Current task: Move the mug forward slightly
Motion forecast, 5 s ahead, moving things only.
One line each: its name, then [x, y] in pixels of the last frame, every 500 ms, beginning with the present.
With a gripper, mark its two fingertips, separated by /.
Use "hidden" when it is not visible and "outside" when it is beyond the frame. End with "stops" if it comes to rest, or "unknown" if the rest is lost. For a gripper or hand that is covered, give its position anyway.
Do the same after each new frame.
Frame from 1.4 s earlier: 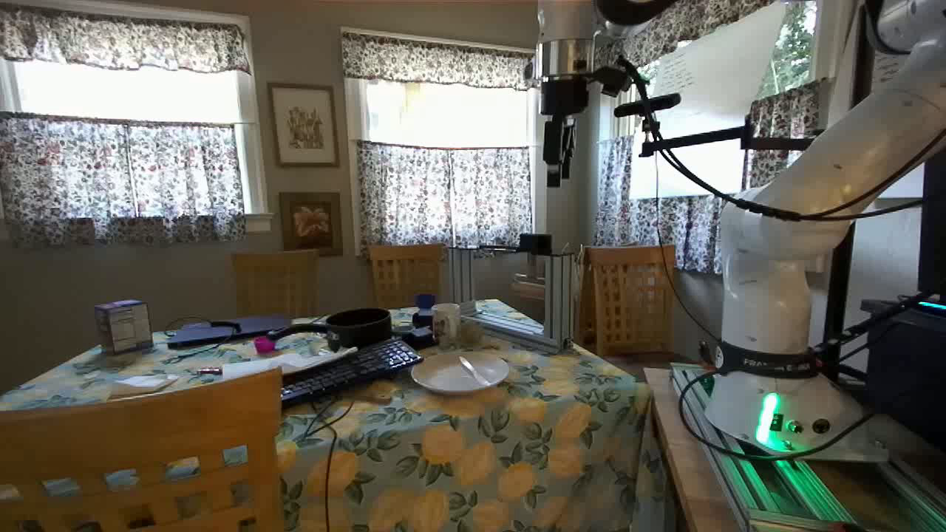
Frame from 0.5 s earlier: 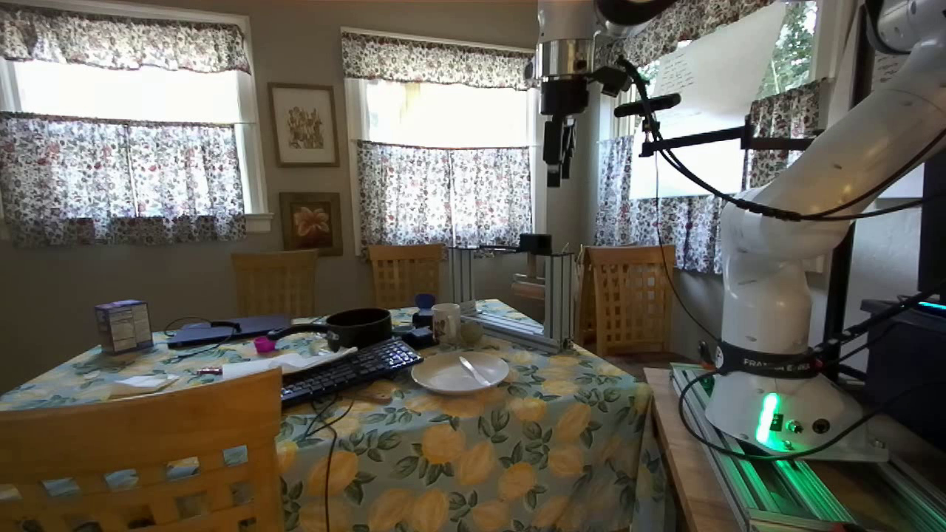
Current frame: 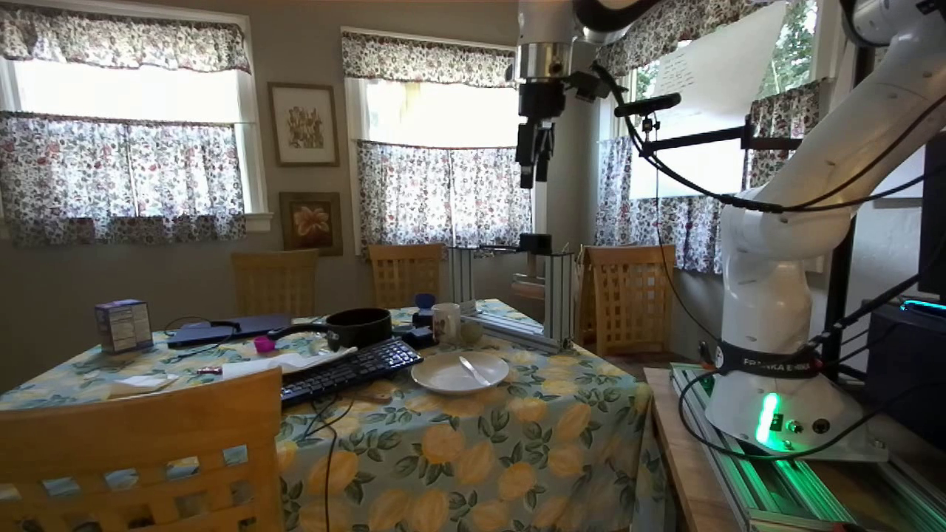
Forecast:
gripper: [540, 181]/[526, 188] [486, 208]/[454, 214] [465, 229]/[427, 232] [472, 242]/[436, 245] [475, 258]/[439, 262] [480, 266]/[446, 271] [474, 284]/[441, 288] [474, 291]/[443, 294] [472, 306]/[442, 310] [469, 306]/[439, 310] [465, 313]/[436, 315]

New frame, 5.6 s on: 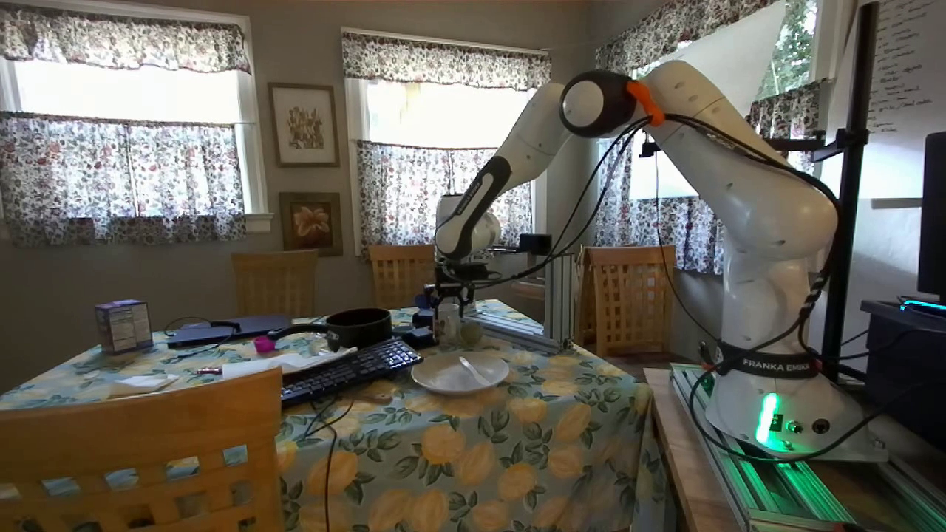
white patterned mug: [446, 325] [446, 325] [446, 325] [446, 325] [446, 322] [455, 316] [463, 310] [481, 320] [486, 327] [493, 332] [499, 335]
gripper: [460, 315]/[437, 318] [456, 318]/[438, 320] [455, 319]/[443, 321] [453, 320]/[447, 321] [452, 318]/[446, 318] [452, 304]/[445, 304] [474, 302]/[469, 303] [500, 311]/[496, 313] [505, 318]/[500, 320] [509, 324]/[504, 326] [518, 331]/[514, 333]

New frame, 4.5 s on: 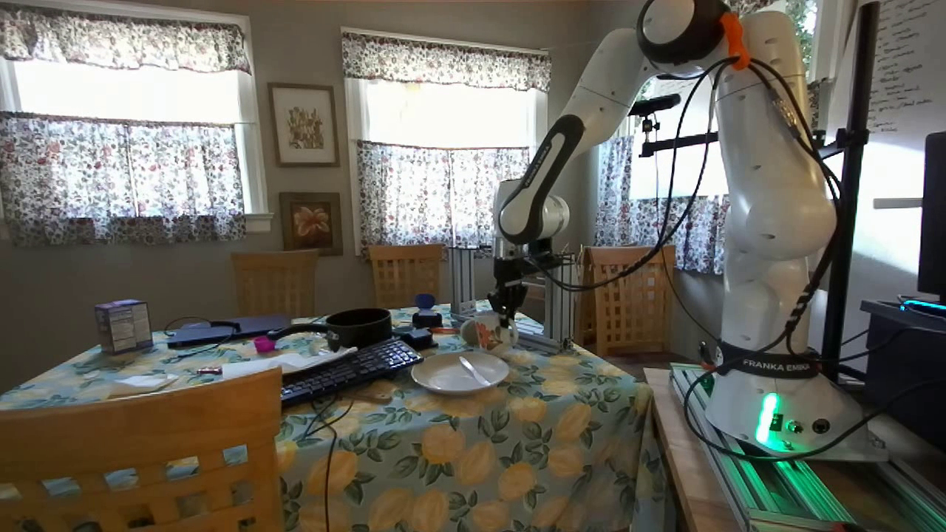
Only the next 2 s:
gripper: [509, 325]/[505, 327] [518, 332]/[514, 334] [527, 333]/[517, 337] [552, 327]/[528, 335] [553, 305]/[523, 310]

